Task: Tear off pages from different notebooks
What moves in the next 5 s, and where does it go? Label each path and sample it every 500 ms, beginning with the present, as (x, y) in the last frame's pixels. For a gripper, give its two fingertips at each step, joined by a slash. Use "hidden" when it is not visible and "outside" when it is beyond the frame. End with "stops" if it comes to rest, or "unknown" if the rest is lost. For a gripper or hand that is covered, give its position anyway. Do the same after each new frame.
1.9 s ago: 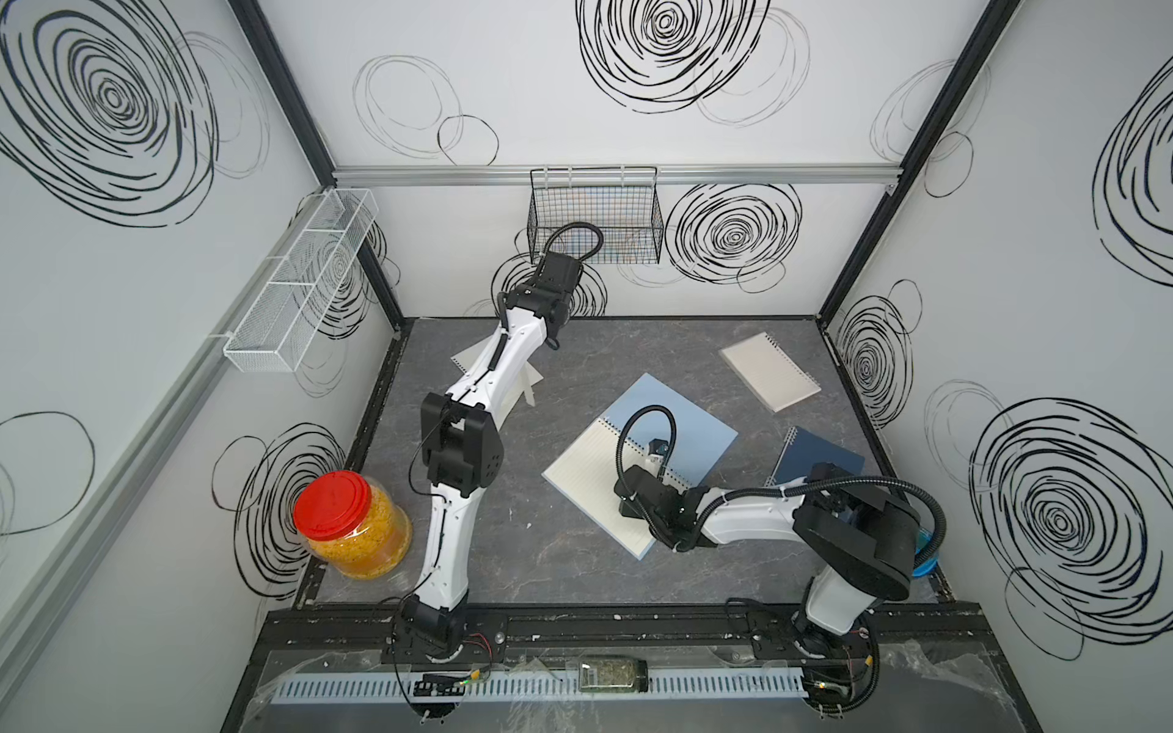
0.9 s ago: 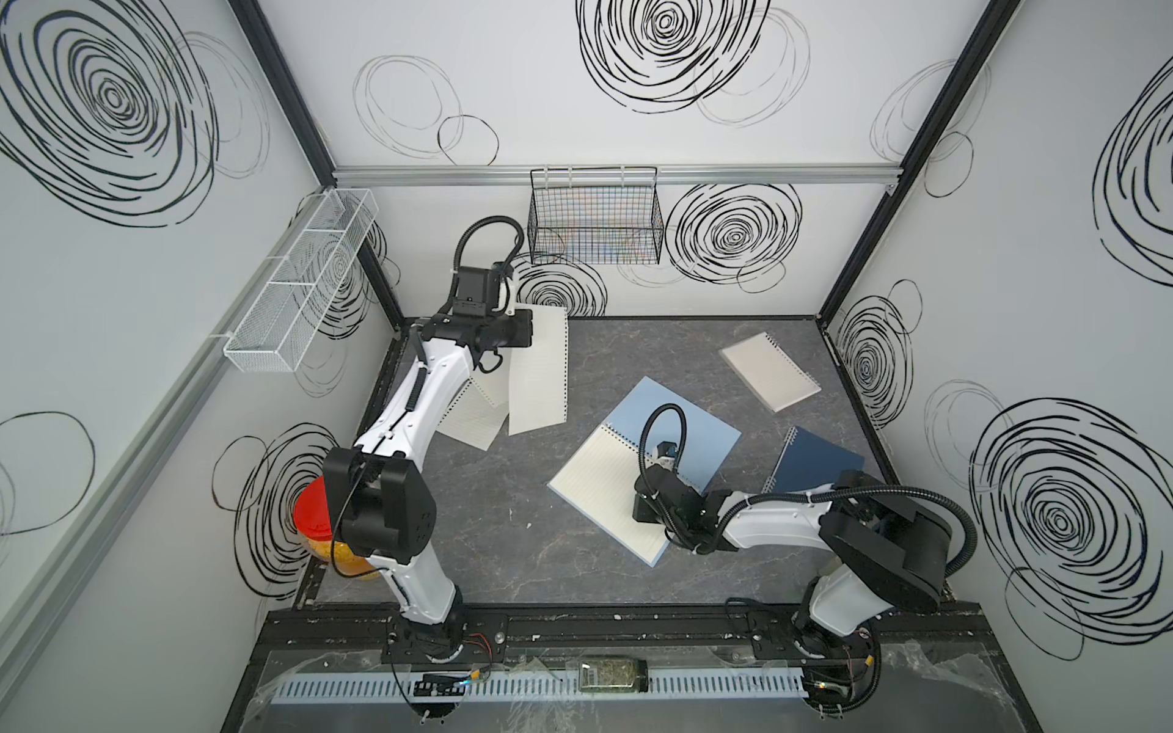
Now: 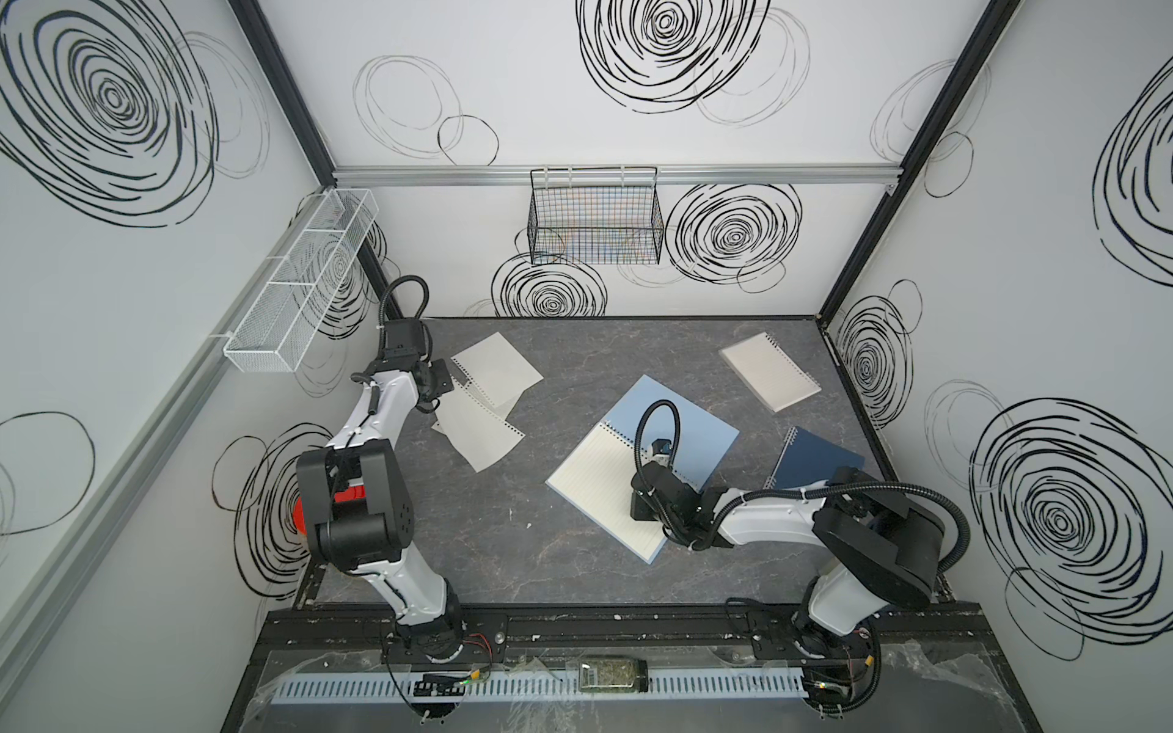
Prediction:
large cream torn-off page: (471, 421) (458, 429) (445, 438) stops
robot's left gripper: (433, 386)/(434, 386) (412, 393)/(417, 392) (397, 400)/(414, 394) (400, 393)/(428, 385) (415, 373)/(451, 365) (497, 386)/(532, 385) (555, 467)/(585, 472) (560, 481)/(586, 481) (560, 469)/(585, 468) (565, 461)/(587, 461) (572, 459)/(594, 460)
robot's right gripper: (643, 498)/(646, 499) (642, 498)/(645, 498) (636, 494)/(638, 494) (633, 492)/(637, 492) (631, 490)/(636, 490) (645, 487)/(666, 486) (696, 479)/(726, 493) (705, 480)/(732, 498) (698, 464)/(719, 485) (703, 460)/(718, 482) (702, 455)/(713, 478)

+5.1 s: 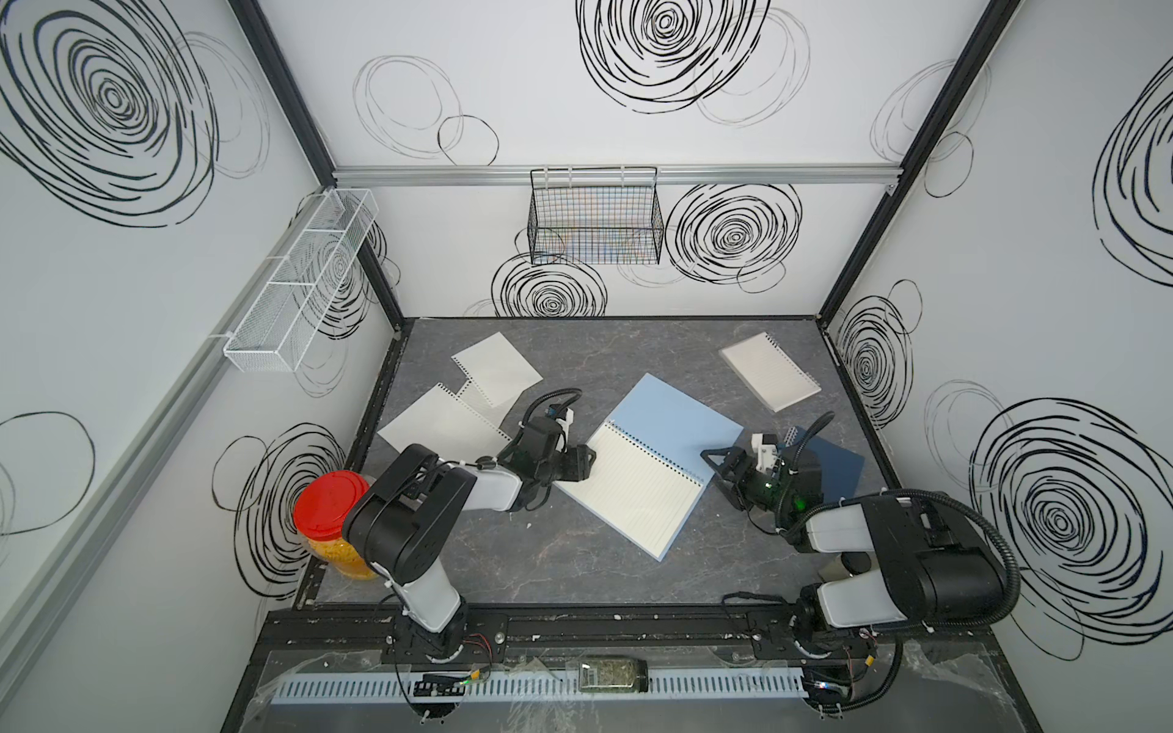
light blue spiral notebook: (651, 464) (651, 460) (651, 458) (648, 452) (642, 452) (636, 458) (627, 464) (623, 458) stops
robot's left gripper: (573, 459)/(595, 459) (579, 454)/(600, 455) (583, 453)/(604, 454) (584, 453)/(604, 454) (585, 453)/(605, 454) (576, 459)/(596, 460) (531, 405)/(556, 402) (575, 406)/(601, 404) (595, 412)/(621, 410) (597, 413)/(623, 409) (610, 410)/(618, 409)
robot's right gripper: (701, 454)/(712, 477) (701, 444)/(709, 464) (681, 441)/(694, 452) (680, 435)/(684, 437) (666, 442)/(671, 440) (670, 451)/(672, 450) (669, 450)/(671, 448) (662, 455)/(663, 453) (659, 458)/(661, 457) stops

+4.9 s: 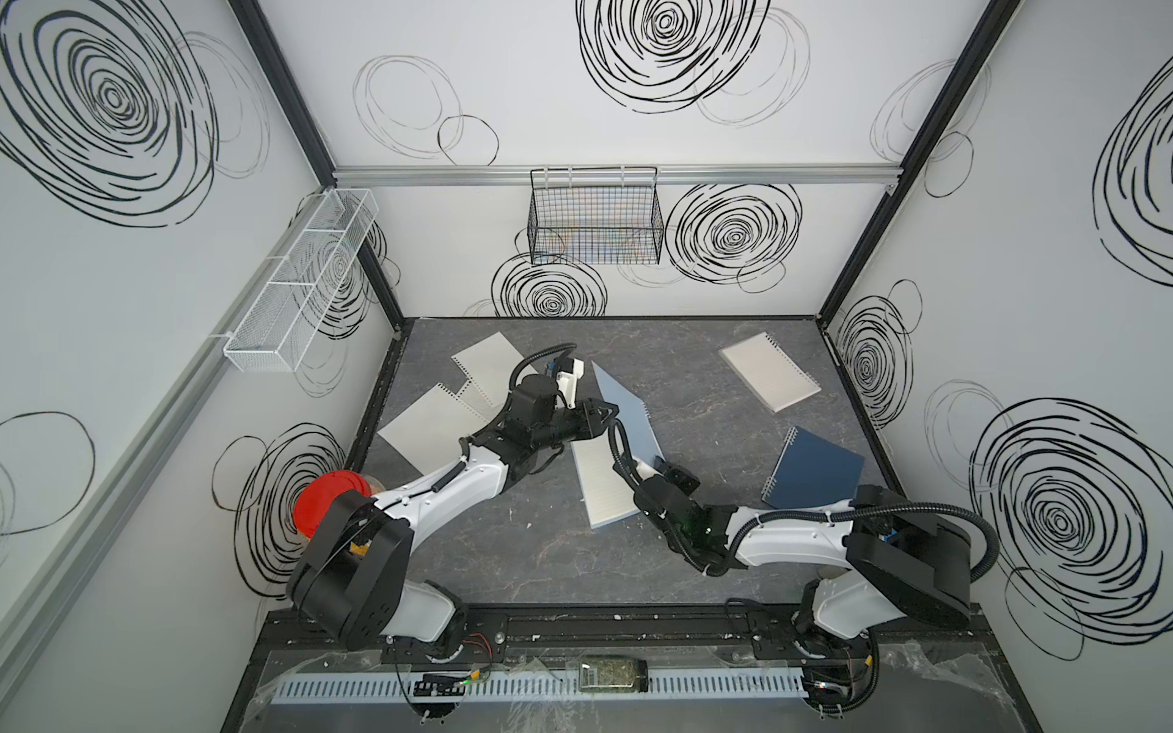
light blue spiral notebook: (618, 453) (619, 453) (623, 458) (625, 458) (619, 453) (635, 421) (645, 388) stops
robot's left gripper: (609, 411)/(618, 409) (607, 412)/(618, 410) (551, 407)/(578, 401) (570, 439)/(596, 438) (572, 465)/(599, 466) (595, 432)/(619, 433) (609, 404)/(631, 404) (590, 401)/(614, 400) (587, 391)/(616, 395) (572, 376)/(617, 389) (543, 370)/(591, 380)
robot's right gripper: (654, 463)/(660, 458) (649, 467)/(670, 449) (660, 487)/(688, 467) (660, 500)/(685, 491) (644, 499)/(668, 494) (638, 469)/(661, 470) (657, 423)/(678, 426) (675, 434)/(698, 437) (683, 432)/(710, 435) (681, 424)/(722, 428) (691, 420)/(733, 425)

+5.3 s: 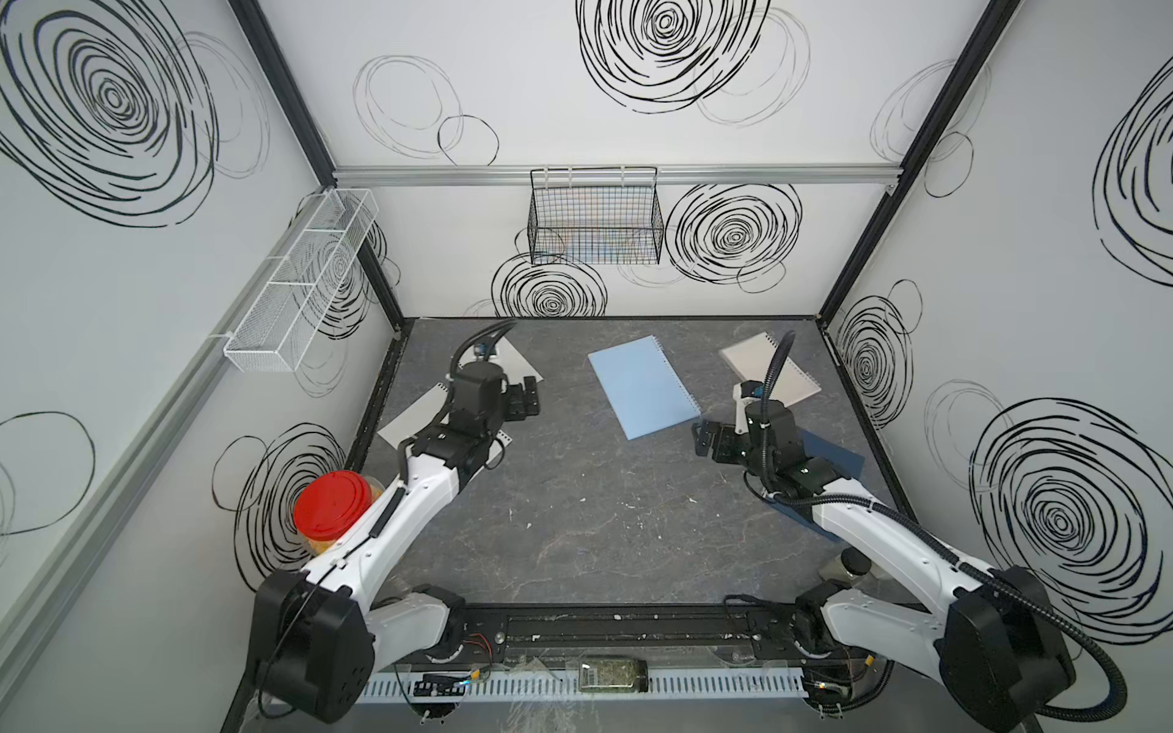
robot's left gripper: (485, 383)/(532, 379) (416, 397)/(460, 378) (420, 421)/(463, 405) (434, 423)/(478, 414) (450, 417)/(495, 413) stops
robot's right gripper: (693, 427)/(736, 432) (698, 433)/(741, 438) (698, 435)/(741, 439) (697, 435)/(740, 439) (709, 431)/(752, 436) (748, 426)/(794, 437) (762, 443)/(811, 449) (756, 424)/(802, 427) (751, 418)/(794, 419) stops

